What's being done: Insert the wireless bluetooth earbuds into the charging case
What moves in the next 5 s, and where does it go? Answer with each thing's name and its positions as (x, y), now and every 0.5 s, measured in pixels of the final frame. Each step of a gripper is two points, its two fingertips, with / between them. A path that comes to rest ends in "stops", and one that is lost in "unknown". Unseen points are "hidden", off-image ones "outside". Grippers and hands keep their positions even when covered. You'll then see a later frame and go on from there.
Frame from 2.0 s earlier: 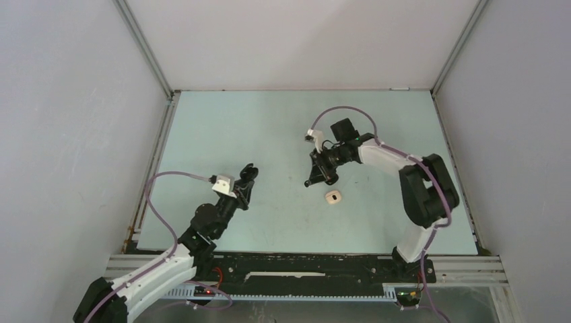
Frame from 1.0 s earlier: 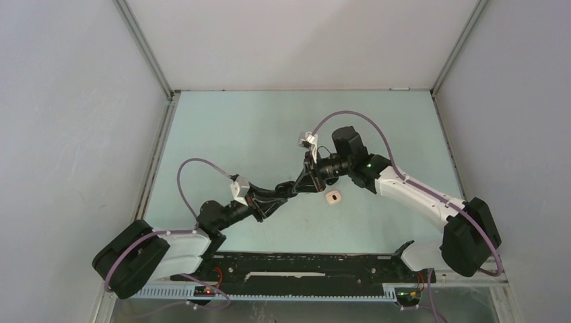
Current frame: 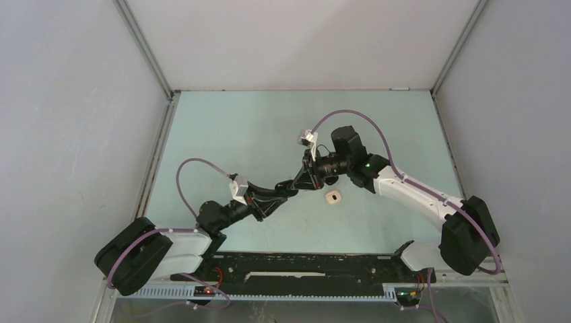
black oval charging case: (286, 188) (286, 188) (285, 187) (285, 187) (286, 187) (291, 189) (295, 192) (302, 199) (310, 210) (311, 213) (313, 213)
robot's left gripper: (285, 193)/(286, 197) (285, 193)/(286, 196) (284, 192)/(285, 195) (283, 191)/(285, 195) (283, 190)/(285, 194) (290, 199)/(291, 202) (295, 203)/(296, 207) (296, 198)/(297, 201) (308, 212)/(308, 216) stops
robot's right gripper: (291, 186)/(291, 185) (291, 186)/(291, 184) (291, 185)/(292, 184) (290, 186)/(291, 184) (299, 184)/(302, 177) (307, 191)/(309, 172) (299, 217)/(296, 198) (334, 187)/(340, 169) (320, 214)/(319, 197) (318, 213)/(318, 198) (322, 205)/(322, 194)

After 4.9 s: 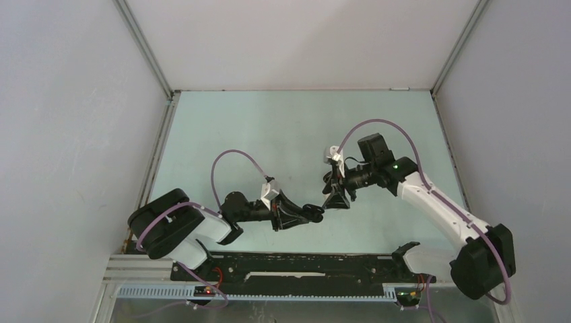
black oval charging case: (313, 213) (313, 214) (312, 214) (312, 215) (312, 215) (311, 212) (310, 209) (310, 209) (309, 208) (309, 206) (311, 202)
robot's left gripper: (309, 216)/(309, 219) (309, 217)/(309, 221) (309, 217)/(309, 221) (308, 217)/(309, 221) (308, 218)/(308, 222) (308, 213)/(308, 217) (307, 212)/(308, 216) (307, 212)/(308, 216) (305, 208)/(306, 212) (305, 206)/(306, 210) (311, 201)/(313, 202)
robot's right gripper: (322, 207)/(322, 193) (314, 213)/(313, 208) (312, 218)/(310, 212) (309, 218)/(308, 214) (307, 215)/(307, 215) (307, 209)/(307, 209) (307, 209)/(306, 204) (317, 206)/(316, 190) (321, 225)/(316, 206) (330, 204)/(332, 187) (336, 189)/(343, 174)

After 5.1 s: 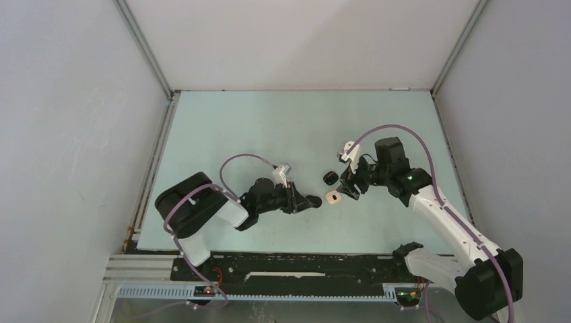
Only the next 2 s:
robot's left gripper: (310, 203)/(312, 203) (281, 189)/(302, 193) (251, 162)/(277, 163) (234, 147)/(261, 152) unknown
robot's right gripper: (337, 189)/(343, 174) (339, 187)/(347, 171) (350, 167)/(370, 151) (357, 153)/(383, 142) unknown

